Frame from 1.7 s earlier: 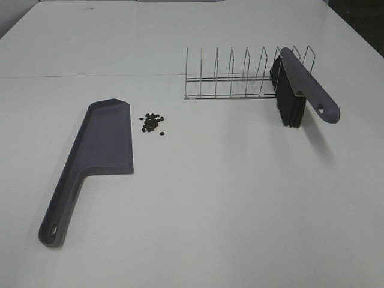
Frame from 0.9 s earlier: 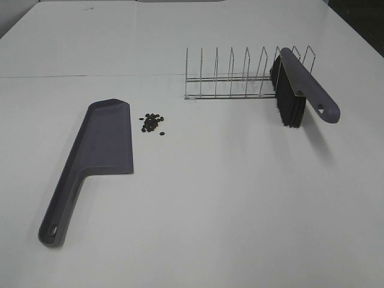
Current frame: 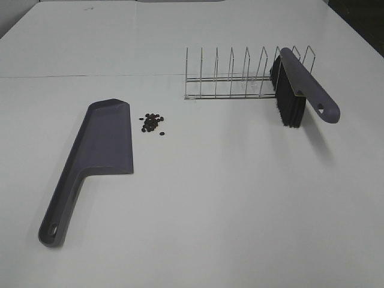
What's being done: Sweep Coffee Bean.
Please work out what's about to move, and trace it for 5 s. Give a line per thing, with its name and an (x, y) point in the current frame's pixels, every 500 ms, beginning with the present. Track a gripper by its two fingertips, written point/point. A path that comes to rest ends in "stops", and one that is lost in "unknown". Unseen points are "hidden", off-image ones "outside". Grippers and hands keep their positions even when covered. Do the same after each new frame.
left gripper: outside outside outside outside outside outside outside outside (7, 155)/(49, 148) (24, 172)/(65, 167) (45, 189)/(84, 187)

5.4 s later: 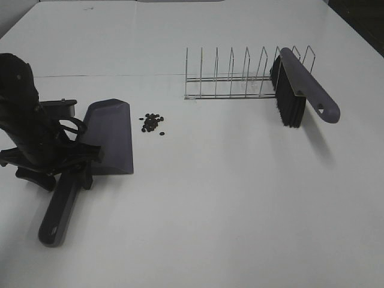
grey dustpan: (92, 161) (90, 165) (87, 156) (85, 145) (83, 140) stops
grey brush with black bristles: (299, 89) (299, 89) (299, 89) (299, 89) (299, 89) (299, 89) (299, 89) (299, 89) (300, 89) (307, 81) (319, 43)
left gripper: (51, 191)/(88, 189) (54, 194)/(80, 194) (53, 185)/(76, 186) (49, 174)/(73, 175) (48, 169)/(72, 170) stops
right gripper: outside outside outside outside outside outside outside (282, 76)/(311, 77) (282, 83)/(307, 82) (291, 75)/(310, 72) (303, 38)/(324, 32)

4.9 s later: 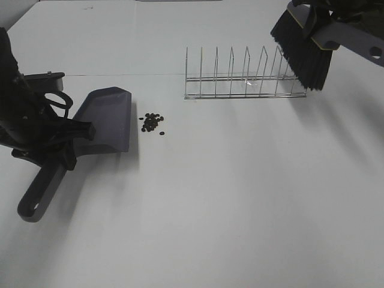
grey dustpan: (82, 142) (79, 142) (72, 143) (90, 160) (94, 163) stops
grey brush with black bristles: (322, 43) (300, 43) (255, 90) (255, 108) (232, 128) (193, 139) (179, 120) (187, 93) (259, 65) (323, 77) (330, 100)
coffee beans: (152, 122) (152, 122) (152, 122) (152, 122) (152, 122) (145, 125) (126, 133) (113, 138) stops
left gripper: (48, 169)/(72, 170) (43, 168)/(68, 169) (35, 168)/(60, 170) (56, 186)/(79, 188) (61, 190)/(83, 192) stops
right gripper: (307, 38)/(328, 32) (277, 38)/(299, 31) (229, 82)/(252, 77) (235, 102)/(255, 97) (217, 121)/(236, 118) (175, 127)/(196, 123) (158, 110)/(178, 104) (163, 84)/(184, 78) (235, 57)/(257, 50) (303, 70)/(325, 65) (315, 96)/(336, 91)

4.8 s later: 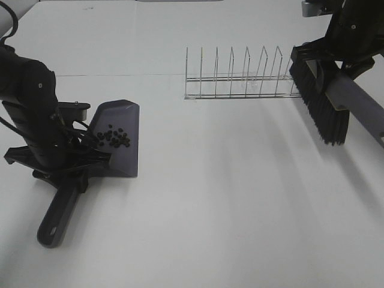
grey dustpan: (94, 163) (94, 163) (94, 163) (94, 163) (94, 163) (96, 163) (113, 164) (121, 164) stops
grey brush with black bristles: (335, 95) (323, 108) (313, 107) (306, 97) (301, 92) (296, 92) stops
coffee beans: (113, 138) (113, 138) (113, 138) (113, 138) (113, 138) (114, 138) (128, 139) (134, 139) stops
left gripper: (61, 190)/(83, 192) (61, 190)/(83, 192) (61, 190)/(83, 192) (61, 190)/(83, 192) (61, 190)/(83, 192) (63, 190)/(85, 192) (79, 191)/(102, 193) (68, 162)/(101, 165) (16, 117)/(45, 120) outside outside
right gripper: (320, 93)/(342, 88) (306, 100)/(327, 95) (296, 97)/(316, 94) (291, 88)/(310, 85) (287, 74)/(316, 70) (284, 58)/(330, 52) (285, 57)/(334, 52) (294, 37)/(347, 33) (319, 20)/(377, 17) (378, 128)/(383, 127) outside

